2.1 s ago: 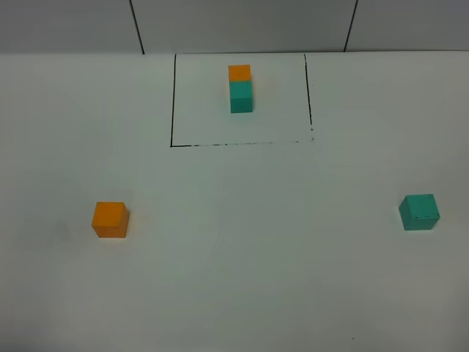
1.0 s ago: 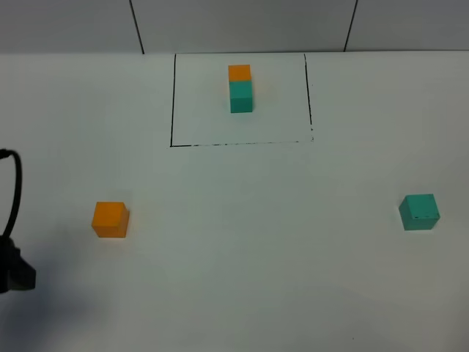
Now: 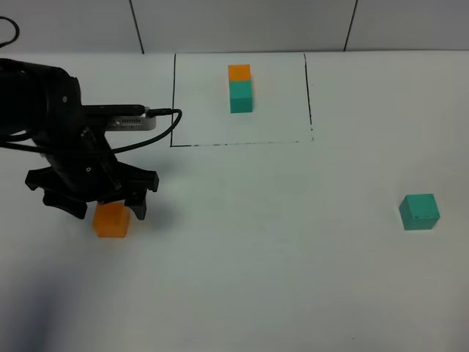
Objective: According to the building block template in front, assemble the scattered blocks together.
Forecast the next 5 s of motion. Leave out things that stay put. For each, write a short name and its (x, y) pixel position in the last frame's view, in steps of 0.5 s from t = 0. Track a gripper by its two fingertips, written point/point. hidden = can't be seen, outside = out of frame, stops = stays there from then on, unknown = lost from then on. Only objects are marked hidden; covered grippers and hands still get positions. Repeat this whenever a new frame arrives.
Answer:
orange cube: (111, 219) (111, 219) (111, 219) (111, 219) (148, 186) (221, 164) (242, 169) stops
left gripper: (81, 217)/(141, 219) (73, 212)/(131, 217) (78, 221)/(135, 226) (91, 232)/(128, 234) (140, 184)/(157, 199) (220, 160)/(220, 185) (240, 163)/(236, 189) (241, 166)/(237, 193) (244, 150)/(242, 187) (146, 79)/(164, 98) (56, 111)/(69, 120)

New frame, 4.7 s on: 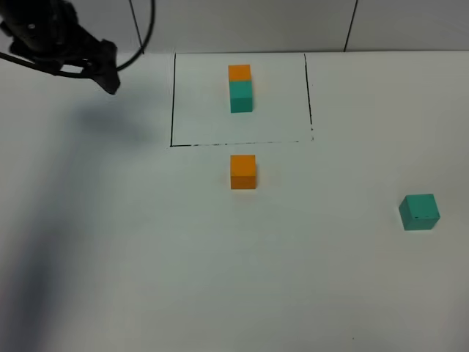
left gripper: (91, 72)/(113, 92) (28, 142)/(35, 142) outside outside outside outside outside outside outside outside outside
right gripper: outside outside outside outside outside outside outside outside outside (415, 220)/(467, 227) (412, 219)/(458, 220)

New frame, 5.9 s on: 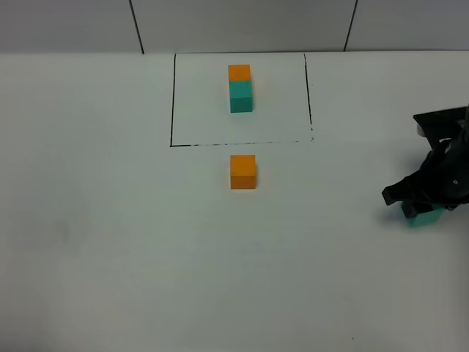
teal cube: (423, 208) (346, 166) (300, 165) (282, 172) (275, 172) (271, 172) stops
right gripper: (408, 216)/(443, 206) (352, 191)/(344, 162) (309, 183)/(301, 157) (291, 189)/(284, 162) (284, 190)/(277, 163) (280, 191)/(274, 163) (280, 192)/(273, 164) (281, 193)/(273, 164) (282, 180)/(277, 152) (289, 161)/(289, 134) (345, 174)/(337, 154)

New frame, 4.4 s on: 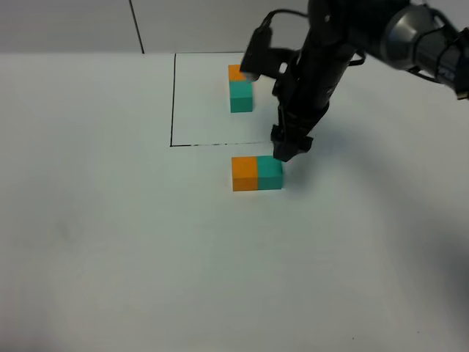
orange cube: (245, 174) (245, 174) (245, 174) (245, 174) (245, 174) (245, 174) (245, 174) (245, 162) hidden hidden hidden
teal cube: (270, 172) (270, 172) (270, 172) (270, 172) (270, 172) (270, 172) (270, 172) (267, 170) (261, 166) (257, 172) (256, 181)
right gripper: (282, 159)/(283, 132) (338, 173)/(331, 152) (374, 182)/(362, 165) (302, 173)/(302, 148) (257, 197)/(261, 157) (255, 195)/(259, 159) (259, 196)/(260, 163) (252, 184)/(263, 157) (243, 168)/(270, 158) (241, 170)/(272, 168) (240, 180)/(271, 178)

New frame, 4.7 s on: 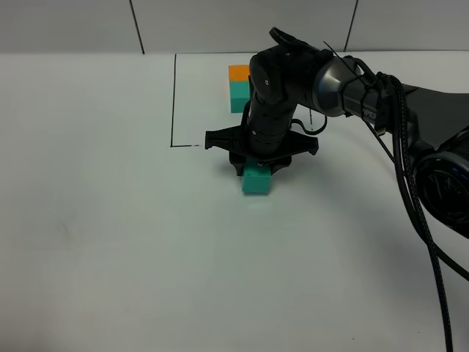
right gripper: (240, 175)/(272, 172) (239, 183)/(271, 182) (220, 181)/(276, 182) (276, 134)/(340, 134) (407, 123)/(450, 127) outside outside outside outside outside outside

